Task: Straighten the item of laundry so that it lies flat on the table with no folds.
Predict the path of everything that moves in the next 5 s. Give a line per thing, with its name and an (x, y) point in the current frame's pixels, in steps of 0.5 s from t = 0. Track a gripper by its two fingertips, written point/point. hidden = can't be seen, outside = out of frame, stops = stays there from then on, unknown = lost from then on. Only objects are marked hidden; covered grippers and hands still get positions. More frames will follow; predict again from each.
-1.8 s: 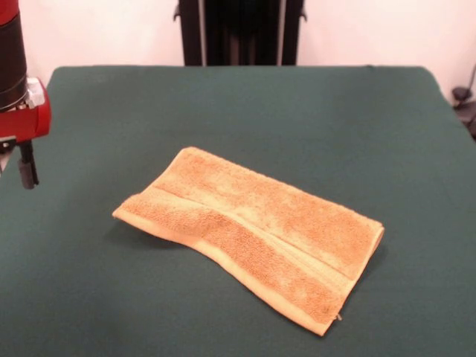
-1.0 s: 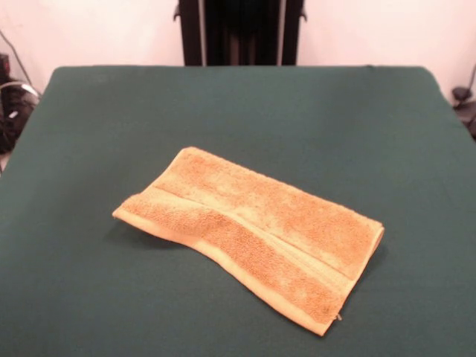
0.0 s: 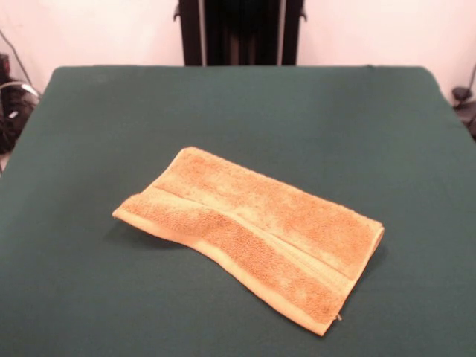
gripper: outside outside outside (3, 197)/outside (30, 200)/outside (31, 198)/outside (44, 200)/outside (71, 205)/(21, 207) (90, 208)/(40, 208) (98, 208)/(48, 208) (112, 210)/(63, 211)

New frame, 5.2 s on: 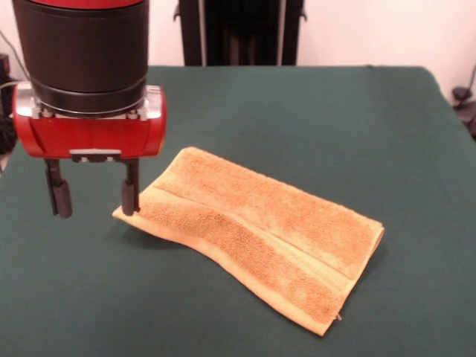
gripper: (125, 212)/(76, 213) (138, 217)/(90, 218) (148, 228)/(102, 229) (161, 239)/(119, 242) (163, 240)/(121, 243) (153, 234)/(111, 237) (146, 223)/(102, 226) (149, 217)/(106, 224) (148, 213)/(106, 225) (146, 209)/(104, 222) (142, 202)/(99, 215)

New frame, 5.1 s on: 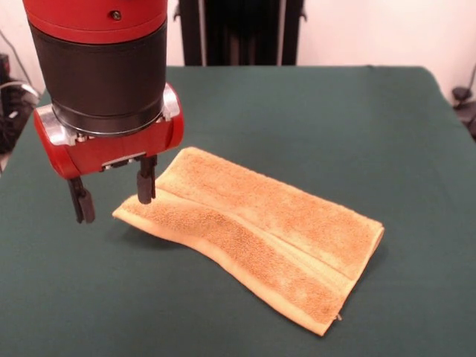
gripper: (142, 201)/(99, 215) (147, 193)/(105, 208) (137, 188)/(98, 207) (132, 205)/(132, 205) (134, 208)/(134, 208) (145, 203)/(122, 223) (148, 201)/(119, 227) (149, 202)/(119, 228) (150, 203)/(121, 229) (156, 207)/(128, 234) (162, 204)/(135, 230)

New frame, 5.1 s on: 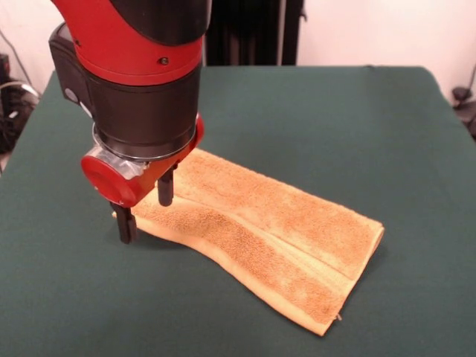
gripper: (165, 204)/(138, 230) (176, 203)/(151, 229) (182, 202)/(158, 228) (181, 202)/(158, 228) (177, 208)/(153, 234) (166, 211)/(141, 236) (160, 211)/(136, 236) (161, 211)/(137, 236) (170, 188)/(148, 213) (166, 179)/(144, 204) (146, 209)/(122, 233)

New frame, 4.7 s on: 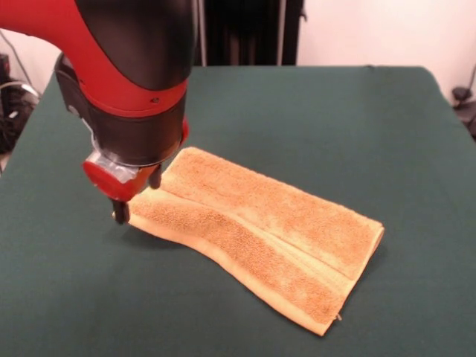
gripper: (154, 188)/(131, 212) (144, 219)/(120, 243) (147, 216)/(124, 240) (155, 202)/(133, 226) (155, 200)/(133, 223) (155, 200)/(133, 223) (156, 199)/(134, 223) (159, 199)/(138, 222) (159, 199)/(138, 222) (151, 205)/(130, 227) (151, 209)/(130, 231)

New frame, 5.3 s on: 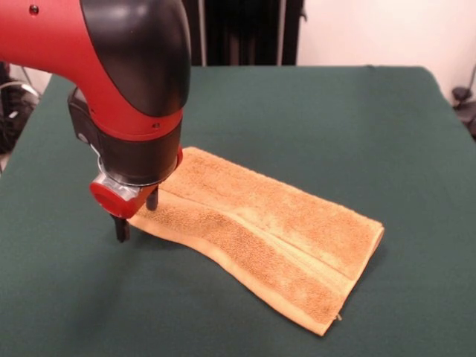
gripper: (153, 208)/(132, 230) (154, 207)/(133, 230) (154, 207)/(133, 229) (155, 206)/(135, 228) (159, 207)/(140, 228) (155, 209)/(136, 230) (156, 211)/(137, 232) (157, 211)/(138, 232) (160, 213)/(141, 234) (152, 224)/(152, 224) (153, 223)/(153, 223)

